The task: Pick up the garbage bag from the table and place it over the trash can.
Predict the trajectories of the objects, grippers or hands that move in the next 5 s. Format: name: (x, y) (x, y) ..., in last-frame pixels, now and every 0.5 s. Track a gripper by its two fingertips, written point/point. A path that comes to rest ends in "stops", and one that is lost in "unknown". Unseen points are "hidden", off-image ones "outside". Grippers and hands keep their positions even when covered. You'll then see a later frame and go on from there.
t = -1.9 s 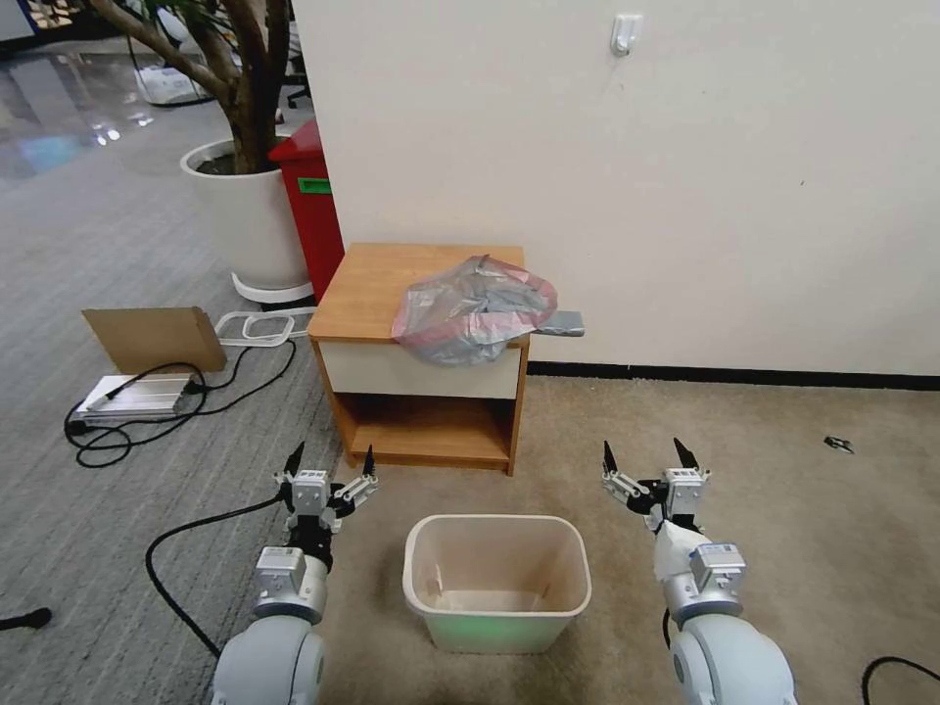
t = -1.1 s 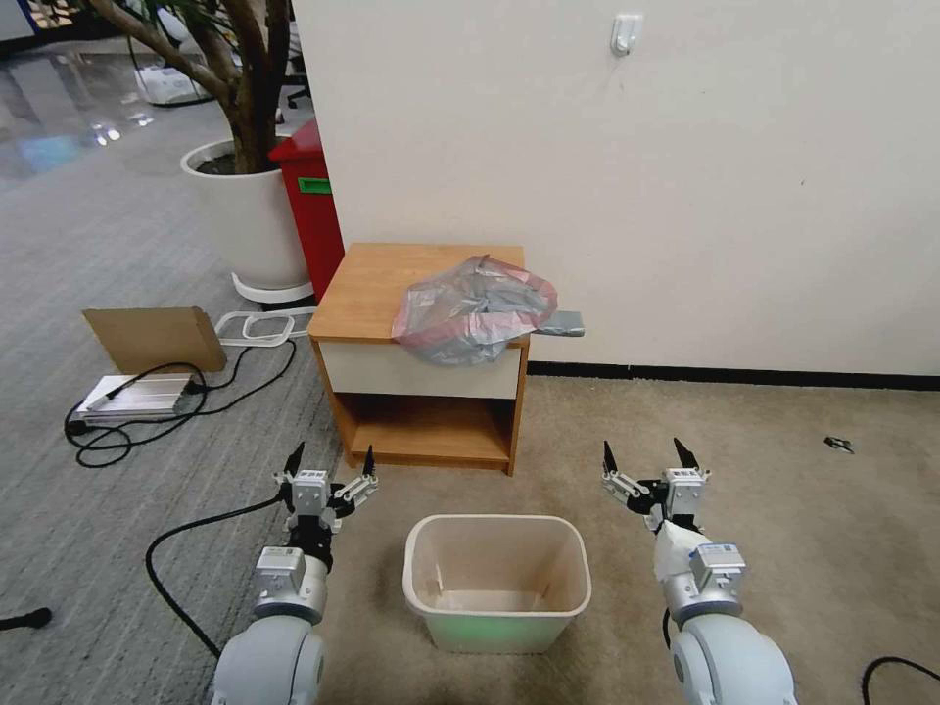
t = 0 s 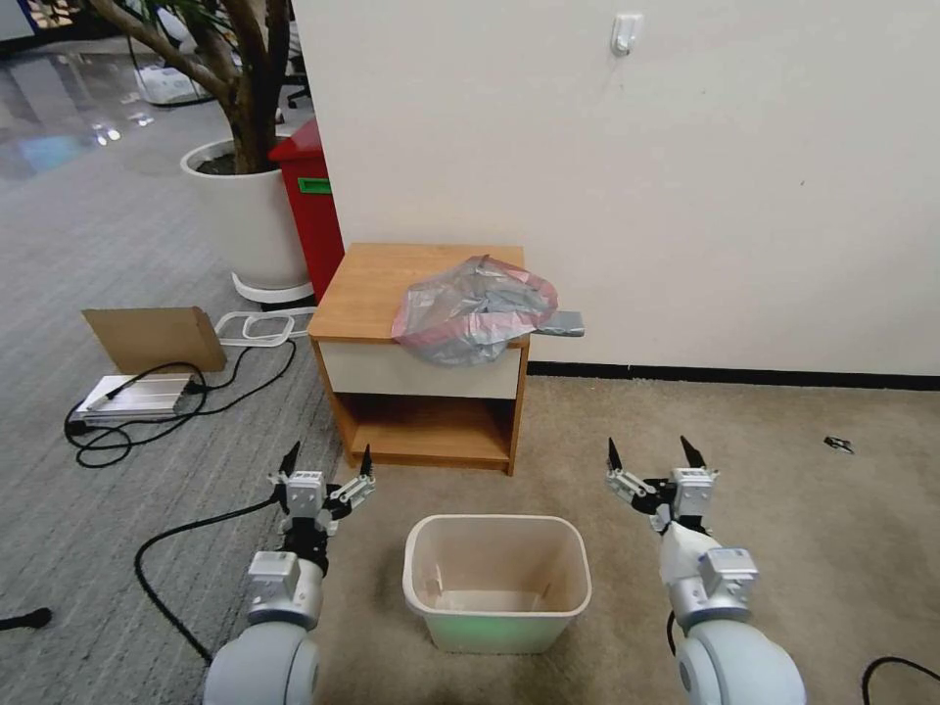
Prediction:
gray garbage bag with pink rim: (477, 310) (477, 310) (477, 310) (477, 310) (477, 310) (477, 310) (475, 315) (473, 320) (451, 416) (451, 538) (444, 549)
robot's left gripper: (300, 443)/(368, 445) (253, 434)/(340, 437) (235, 438)/(325, 443) (247, 439)/(334, 445) (239, 458)/(326, 464) (244, 464)/(331, 472) (246, 464)/(333, 472) (248, 457)/(335, 466) (252, 441)/(339, 449) (253, 431)/(340, 439) (254, 422)/(341, 430)
robot's right gripper: (683, 439)/(613, 440) (754, 430)/(665, 419) (716, 427)/(642, 414) (610, 381)/(598, 336) (566, 351)/(569, 303) (565, 336)/(568, 301) (564, 325)/(565, 315) (565, 316)/(565, 316) (548, 394)/(548, 394) (553, 495)/(553, 495) (548, 541)/(547, 540)

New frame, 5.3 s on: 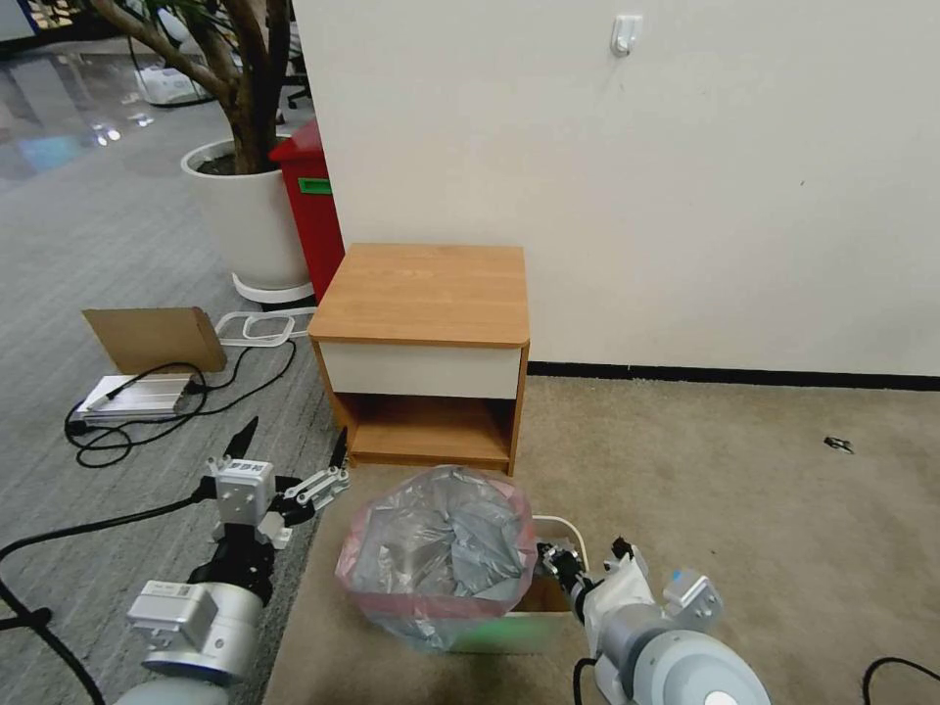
gray garbage bag with pink rim: (439, 555) (452, 556) (460, 556) (460, 557) (459, 557) (457, 558) (456, 559) (457, 565) (458, 573) (456, 541) (454, 499)
beige trash can: (496, 582) (496, 582) (496, 582) (496, 582) (496, 582) (496, 582) (496, 582) (495, 584) (492, 587) (492, 555) (492, 515)
robot's left gripper: (262, 419)/(349, 427) (272, 417)/(359, 428) (334, 428)/(412, 455) (400, 484)/(467, 516) (394, 516)/(434, 529) (378, 525)/(419, 536) (381, 539)/(421, 546) (392, 550)/(428, 556) (402, 554)/(419, 556) (401, 537)/(408, 537) (395, 465)/(400, 466)
robot's right gripper: (551, 565)/(540, 548) (594, 576)/(559, 525) (622, 563)/(581, 502) (624, 553)/(583, 494) (625, 557)/(581, 502) (621, 559)/(576, 505) (622, 559)/(578, 505) (623, 562)/(578, 508) (622, 563)/(576, 509) (616, 521)/(564, 479) (563, 439)/(499, 477)

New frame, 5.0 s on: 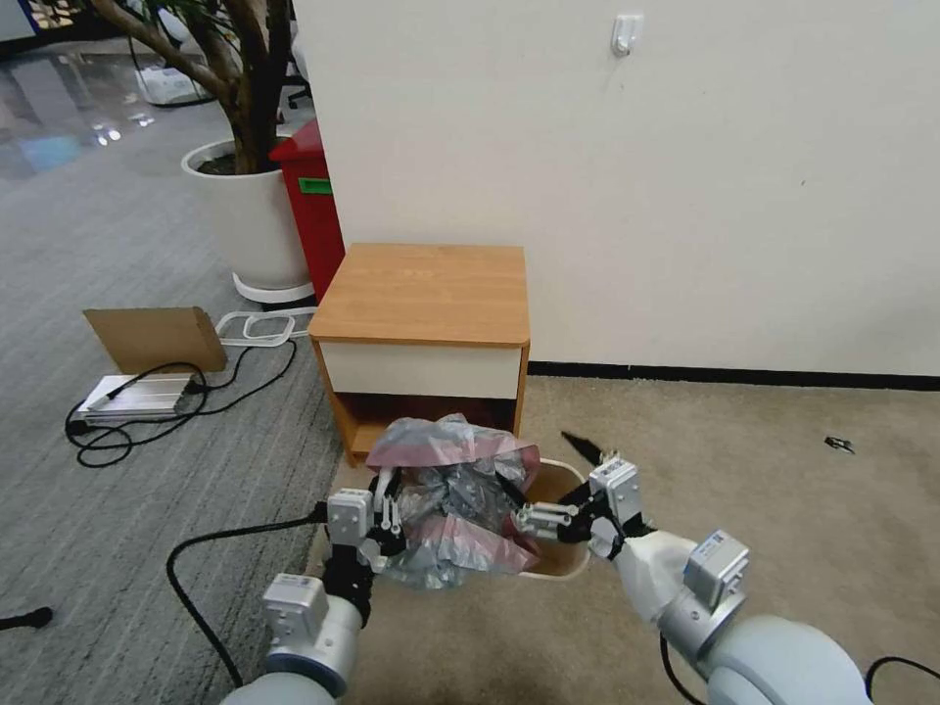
gray garbage bag with pink rim: (454, 499) (452, 493) (455, 493) (465, 499) (474, 505) (467, 495) (460, 486) (463, 488) (472, 491) (479, 489) (504, 481)
beige trash can: (492, 515) (492, 509) (495, 509) (504, 517) (510, 523) (502, 514) (497, 510) (500, 511) (510, 513) (516, 517) (531, 534)
robot's left gripper: (395, 465)/(400, 466) (393, 454)/(399, 455) (395, 455)/(401, 456) (405, 462)/(411, 463) (412, 468)/(418, 468) (396, 451)/(402, 452) (396, 447)/(402, 448) (399, 447)/(404, 448) (407, 448)/(413, 449) (410, 447)/(416, 448) (424, 458)/(430, 459)
robot's right gripper: (563, 439)/(499, 477) (553, 427)/(503, 457) (524, 431)/(511, 439) (539, 407)/(539, 407) (563, 379)/(563, 380) (530, 429)/(509, 461) (552, 408)/(505, 474) (558, 403)/(514, 461) (533, 416)/(509, 446) (522, 417)/(521, 417) (560, 367)/(560, 367)

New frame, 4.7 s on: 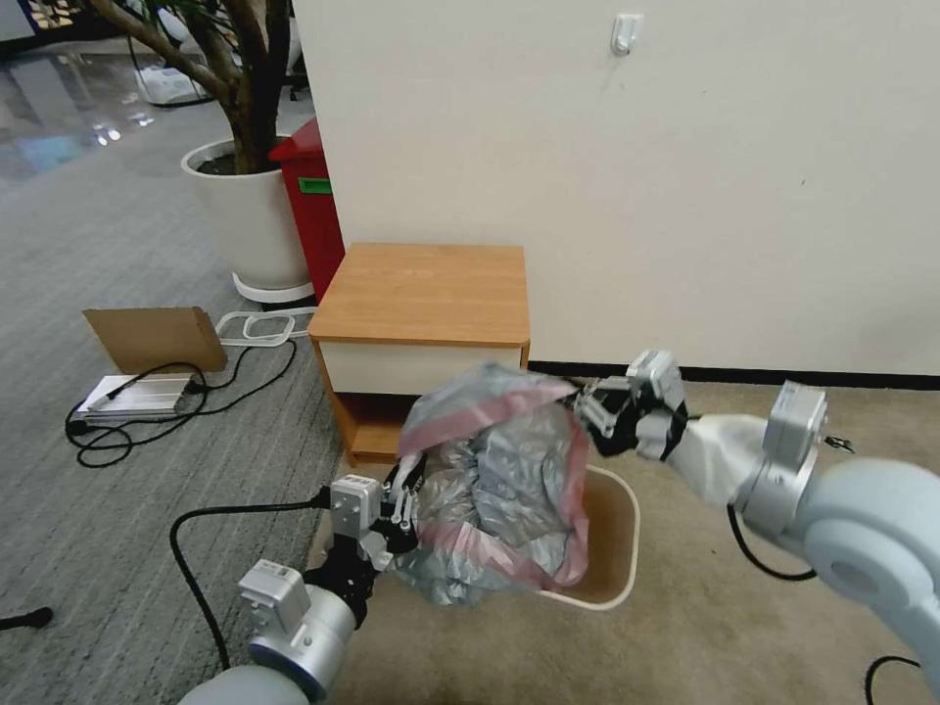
gray garbage bag with pink rim: (492, 485) (506, 478) (496, 468) (490, 459) (482, 449) (454, 426) (439, 411) (449, 411) stops
beige trash can: (523, 526) (531, 530) (521, 499) (509, 476) (493, 465) (461, 442) (445, 425) (455, 425) (462, 426) (459, 425) (452, 423)
robot's left gripper: (414, 450)/(420, 450) (434, 459)/(440, 460) (422, 435)/(428, 436) (405, 427)/(410, 427) (397, 426)/(402, 426) (360, 412)/(365, 411) (345, 397)/(350, 396) (358, 390)/(363, 389) (361, 389)/(367, 389) (360, 392)/(366, 391) (351, 400)/(356, 399)
robot's right gripper: (529, 396)/(529, 397) (586, 385)/(585, 385) (588, 423)/(588, 423) (593, 418)/(593, 418) (627, 344)/(604, 357) (620, 386)/(568, 376) (547, 441)/(510, 410) (537, 448)/(496, 418) (518, 446)/(488, 426) (500, 440)/(494, 437) (513, 434)/(513, 434)

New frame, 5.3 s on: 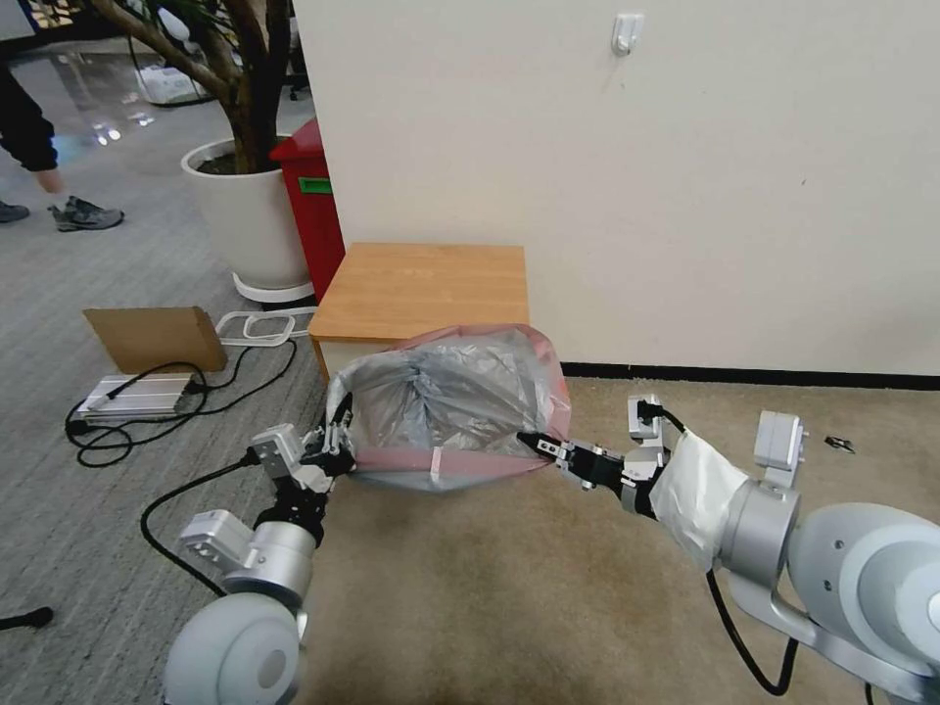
gray garbage bag with pink rim: (449, 410) (455, 404) (459, 404) (452, 414) (450, 426) (470, 427) (486, 426) (490, 426) (498, 427) stops
beige trash can: (448, 420) (448, 416) (451, 414) (446, 422) (445, 433) (464, 434) (477, 432) (481, 433) (488, 433) (495, 433) (499, 430)
robot's left gripper: (345, 395)/(349, 394) (345, 390)/(349, 388) (353, 391)/(357, 389) (345, 404)/(349, 403) (345, 423)/(349, 421) (366, 426)/(369, 424) (381, 421)/(385, 419) (388, 424)/(391, 422) (391, 428)/(394, 426) (407, 433)/(410, 431) (409, 422)/(412, 420)
robot's right gripper: (524, 437)/(523, 437) (535, 452)/(535, 452) (556, 448)/(556, 448) (560, 476)/(538, 471) (589, 416)/(549, 400) (626, 390)/(598, 348) (602, 404)/(576, 361) (588, 390)/(573, 362) (578, 378)/(576, 375) (599, 377)/(599, 377) (606, 396)/(605, 396)

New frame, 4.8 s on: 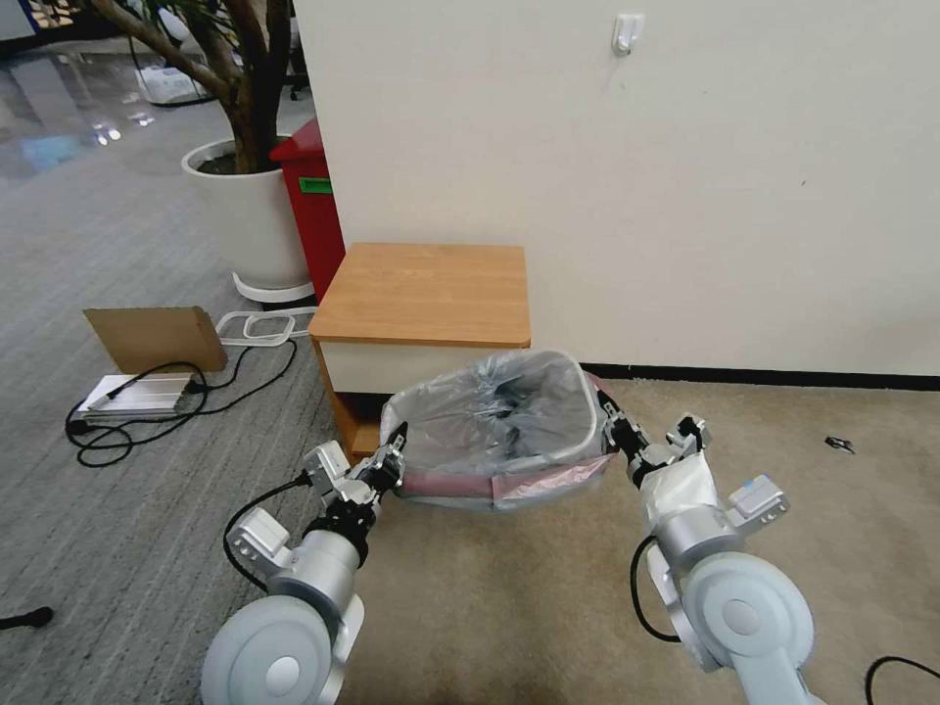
gray garbage bag with pink rim: (499, 432) (498, 433) (484, 444) (472, 454) (472, 459) (485, 458) (502, 462) (511, 464) (517, 466) (533, 480) (542, 485)
beige trash can: (495, 432) (494, 432) (480, 442) (471, 453) (472, 459) (485, 458) (502, 462) (511, 464) (517, 466) (533, 480) (542, 485)
robot's left gripper: (402, 426)/(406, 424) (409, 419)/(412, 416) (388, 421)/(392, 419) (385, 420)/(390, 419) (388, 409)/(393, 409) (406, 404)/(411, 405) (423, 406)/(428, 407) (430, 402)/(435, 403) (441, 398)/(446, 400) (457, 411)/(462, 413) (467, 411)/(473, 413)
robot's right gripper: (601, 395)/(601, 395) (608, 396)/(607, 396) (614, 367)/(596, 353) (526, 372)/(486, 402) (476, 428)/(474, 432) (463, 437)/(463, 437) (475, 437)/(475, 438) (481, 447)/(481, 447) (486, 446)/(486, 446) (488, 447)/(487, 447) (503, 456)/(503, 457)

